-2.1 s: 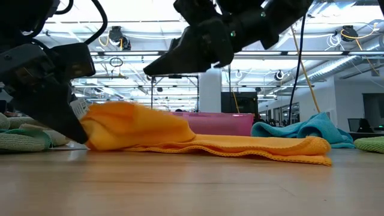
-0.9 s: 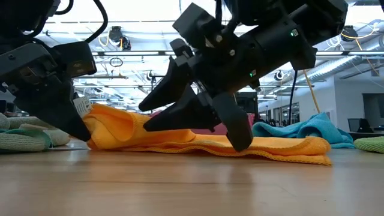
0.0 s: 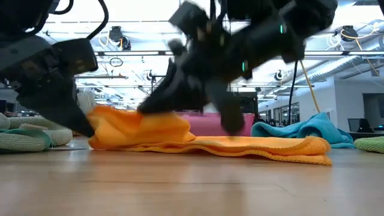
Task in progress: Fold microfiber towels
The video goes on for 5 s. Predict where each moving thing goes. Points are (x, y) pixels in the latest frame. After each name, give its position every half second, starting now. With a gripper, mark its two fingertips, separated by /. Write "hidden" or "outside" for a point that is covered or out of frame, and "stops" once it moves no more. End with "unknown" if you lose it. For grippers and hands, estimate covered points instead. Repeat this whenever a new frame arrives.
orange microfiber towel: (186, 137) (195, 112) (210, 114) (209, 112) (210, 114) (223, 126) (229, 127) (231, 128) (232, 135) (233, 141) (233, 139)
robot's left gripper: (93, 136)/(92, 136) (144, 47)/(144, 47) (169, 53)/(169, 53) (174, 54)/(174, 54) (179, 62)/(179, 62) (201, 95)/(201, 95) (211, 104)/(211, 103) (220, 100)/(220, 97) (227, 82)/(225, 64) (231, 72)/(230, 56) (194, 126)/(198, 122)
robot's right gripper: (142, 112)/(142, 111) (185, 30)/(185, 30) (217, 54)/(217, 54) (231, 53)/(231, 53) (251, 74)/(251, 74) (270, 110)/(270, 110) (277, 119)/(277, 119) (284, 122)/(278, 125) (298, 119)/(288, 123) (259, 66)/(250, 73) (259, 140)/(258, 140)

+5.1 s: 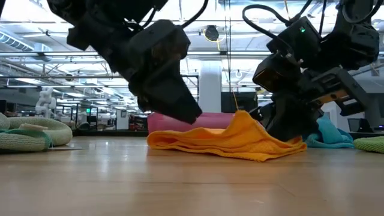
orange microfiber towel: (233, 139) (235, 142) (237, 142) (237, 142) (235, 144) (235, 144) (237, 130) (240, 114) (246, 121) (245, 116) (245, 112)
robot's left gripper: (194, 122)/(199, 116) (162, 131)/(173, 125) (174, 110)/(183, 104) (196, 109)/(200, 115) (198, 111)/(202, 119) (202, 108)/(207, 116) (209, 95)/(217, 105) (217, 100)/(227, 106) (238, 118)/(238, 118) (241, 119)/(241, 119) (212, 114)/(215, 118)
robot's right gripper: (262, 149)/(262, 149) (263, 139)/(263, 139) (262, 136)/(262, 136) (283, 107)/(267, 109) (279, 167)/(252, 152) (267, 173)/(265, 172) (236, 98)/(236, 99) (228, 77)/(228, 77) (255, 95)/(243, 93) (251, 96)/(246, 95) (246, 79)/(246, 79)

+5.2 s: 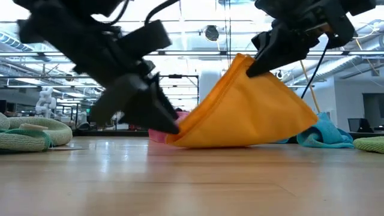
orange microfiber towel: (245, 110) (242, 105) (247, 107) (214, 83) (193, 73) (188, 82) (187, 85) (188, 97) (191, 102) (193, 105) (194, 108)
robot's left gripper: (179, 117)/(180, 131) (183, 124)/(191, 138) (195, 121)/(195, 122) (161, 67)/(161, 67) (158, 71)/(158, 71) (158, 76)/(158, 76) (156, 79)/(157, 79) (163, 87)/(163, 88) (170, 88)/(170, 88) (165, 99)/(165, 99) (162, 104)/(162, 104)
robot's right gripper: (247, 74)/(247, 74) (242, 67)/(242, 67) (244, 71)/(244, 71) (218, 51)/(218, 51) (215, 44)/(215, 44) (212, 64)/(212, 64) (209, 69)/(209, 69) (209, 83)/(209, 83) (213, 89)/(213, 90) (216, 93)/(216, 93) (221, 97)/(221, 98)

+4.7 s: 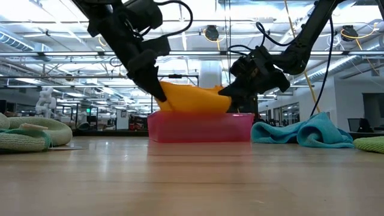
orange microfiber towel: (193, 106) (194, 109) (194, 110) (193, 112) (193, 116) stops
robot's left gripper: (164, 101)/(165, 101) (162, 104)/(161, 104) (157, 107)/(158, 107) (176, 70)/(177, 69) (180, 113)/(181, 113) (186, 104)/(188, 104) (179, 94)/(180, 95) (172, 120)/(173, 121) (173, 114)/(174, 114) (161, 80)/(162, 80) (104, 95)/(103, 95)
robot's right gripper: (219, 94)/(219, 94) (223, 99)/(223, 99) (217, 103)/(217, 103) (216, 105)/(216, 106) (218, 105)/(218, 108) (207, 85)/(206, 87) (200, 110)/(200, 110) (205, 123)/(205, 123) (206, 116)/(206, 116) (211, 86)/(211, 86) (239, 88)/(239, 88)

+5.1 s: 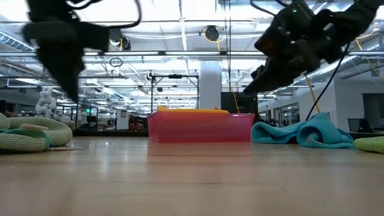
pale green towel with teal trim: (27, 133) (27, 133) (27, 135) (26, 136) (26, 138) (36, 132) (61, 111) (86, 89) (121, 82) (163, 84) (181, 96)
robot's left gripper: (80, 103)/(79, 102) (4, 106)/outside outside (96, 37)/(96, 37) (80, 111)/(80, 111) (52, 158)/(50, 161) (52, 152)/(51, 152) (138, 42)/(138, 42) outside outside (200, 1)/(201, 0)
robot's right gripper: (244, 91)/(244, 91) (255, 87)/(255, 87) (254, 74)/(254, 74) (257, 54)/(257, 54) (287, 83)/(287, 83) (297, 84)/(297, 84) (297, 83)/(297, 83) (285, 58)/(280, 62) (262, 41)/(250, 52) (238, 26)/(224, 38) (256, 52)/(237, 52)

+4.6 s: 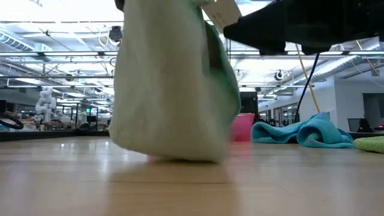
pale green towel with teal trim: (171, 84) (184, 99) (182, 99) (171, 96) (167, 99) (163, 108) (194, 98) (224, 88) (255, 78) (276, 98) (305, 101)
robot's left gripper: outside (200, 2)/(200, 1) (191, 16)/(192, 16) (186, 18)/(186, 18) (185, 18)/(185, 18) (173, 32)/(176, 31) (139, 57)/(146, 52) outside outside outside outside
robot's right gripper: (237, 24)/(225, 34) (255, 64)/(237, 62) (294, 96)/(262, 93) (279, 115)/(233, 112) (220, 193)/(196, 177) (240, 192)/(238, 192) (285, 120)/(285, 120) outside outside outside outside

